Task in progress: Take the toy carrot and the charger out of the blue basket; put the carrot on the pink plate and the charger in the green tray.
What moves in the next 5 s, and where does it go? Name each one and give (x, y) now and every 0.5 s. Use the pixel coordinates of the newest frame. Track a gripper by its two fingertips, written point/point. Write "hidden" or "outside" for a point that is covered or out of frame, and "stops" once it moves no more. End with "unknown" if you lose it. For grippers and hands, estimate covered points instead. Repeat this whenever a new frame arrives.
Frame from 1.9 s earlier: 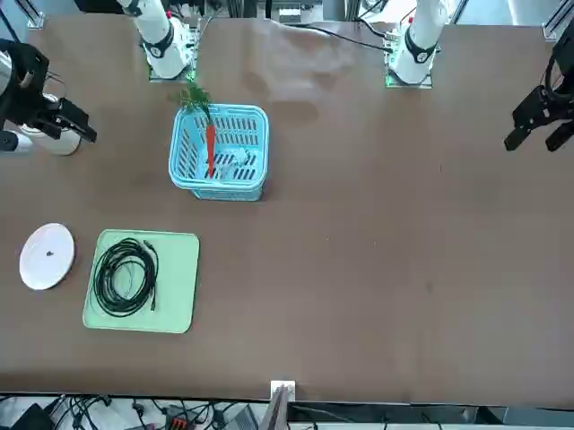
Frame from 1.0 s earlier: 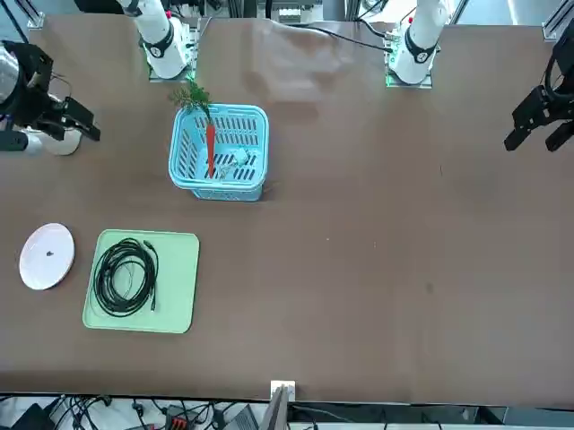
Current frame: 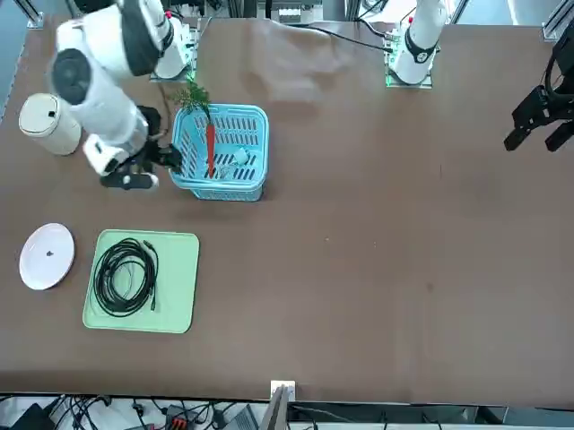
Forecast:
left gripper: (180, 169)/(152, 170) (210, 165)/(184, 166) (213, 148)/(190, 149) (220, 136)/(199, 137) (223, 133)/(204, 134) (225, 133)/(205, 134) (227, 133)/(207, 134) (223, 131)/(204, 133) (221, 132)/(204, 133) (219, 125)/(202, 126) (216, 116)/(199, 116)

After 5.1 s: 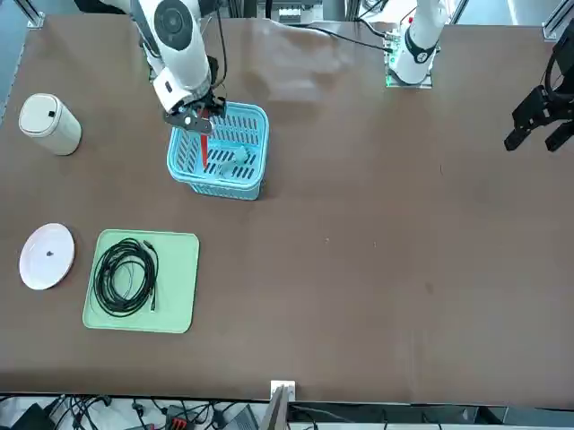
toy carrot: (200, 116) (173, 116) (100, 139) (60, 176) (40, 208) (34, 226) (32, 236) (33, 235) (35, 234) (51, 237) (51, 238)
left gripper: (214, 115)/(197, 116) (189, 117)/(170, 119) (124, 147)/(102, 146) (79, 178)/(57, 178) (57, 205)/(36, 206) (50, 221)/(30, 223) (48, 230)/(29, 233) (48, 229)/(29, 232) (49, 231)/(29, 233) (56, 233)/(30, 235) (56, 227)/(25, 229)

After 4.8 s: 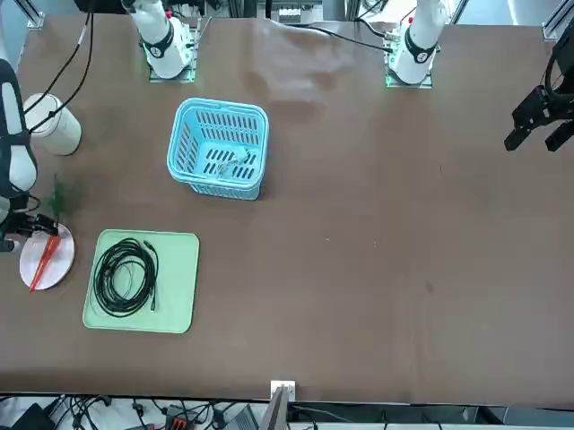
left gripper: (56, 234)/(28, 236) (55, 221)/(23, 223) (63, 202)/(29, 203) (104, 168)/(70, 167) (146, 150)/(115, 148) (174, 150)/(146, 148) (202, 149)/(177, 148) (224, 151)/(202, 151) (228, 159)/(208, 159) (232, 168)/(214, 168) (233, 172)/(217, 172)

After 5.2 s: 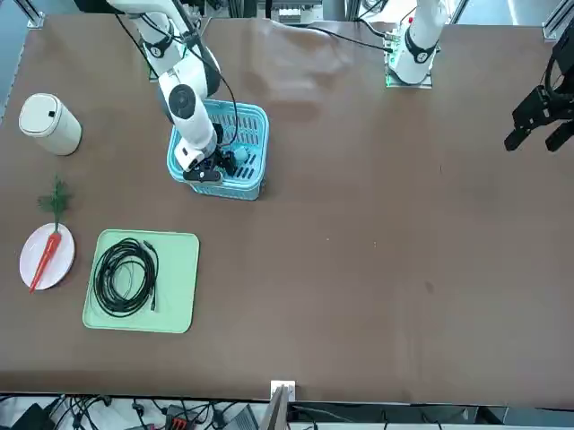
light blue charger with white cable: (233, 160) (233, 160) (233, 160) (233, 160) (233, 160) (232, 160) (226, 158) (217, 154) (210, 148) (198, 147) (166, 171)
left gripper: (233, 174)/(217, 173) (231, 174)/(219, 173) (228, 173)/(221, 173) (227, 172)/(222, 172) (227, 171)/(222, 171) (227, 168)/(222, 168) (224, 157)/(218, 157) (221, 145)/(216, 145) (220, 133)/(214, 133) (208, 129)/(201, 129) (169, 157)/(163, 157)

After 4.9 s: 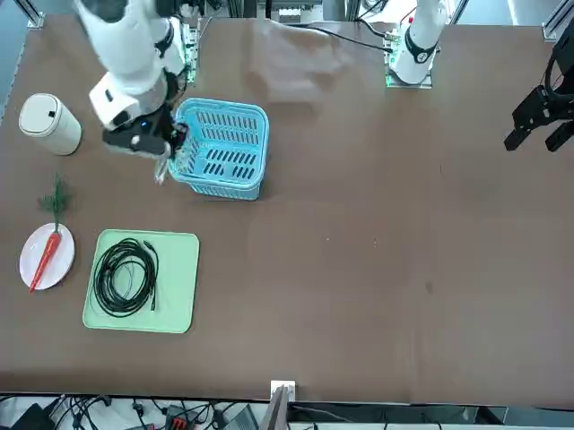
light blue charger with white cable: (173, 162) (143, 197) (145, 228) (149, 252) (151, 254) (152, 256) (150, 259) (146, 264) (143, 268) stops
left gripper: (179, 146)/(173, 146) (139, 190)/(133, 190) (145, 224)/(139, 224) (148, 245)/(142, 245) (147, 249)/(141, 250) (148, 250)/(140, 251) (149, 250)/(135, 252) (150, 252)/(127, 256) (149, 254)/(119, 261) (122, 219)/(89, 221) (95, 183)/(59, 180)

